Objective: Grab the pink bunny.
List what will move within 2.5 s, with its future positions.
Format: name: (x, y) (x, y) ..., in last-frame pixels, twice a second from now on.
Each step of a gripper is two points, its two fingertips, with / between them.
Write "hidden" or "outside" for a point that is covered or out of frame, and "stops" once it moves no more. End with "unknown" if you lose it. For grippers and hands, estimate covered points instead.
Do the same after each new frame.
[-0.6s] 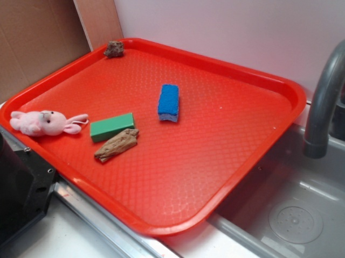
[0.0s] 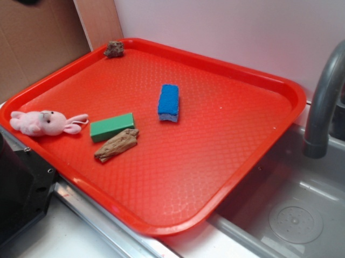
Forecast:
pink plush bunny: (45, 123) (45, 123) (45, 123) (38, 89) (31, 56) (24, 22)
robot's right gripper: outside/(38, 5) (47, 68)/(64, 82) (38, 98)/(45, 116) (59, 123)/(64, 142) (55, 120)/(59, 133) (45, 38)/(62, 44)

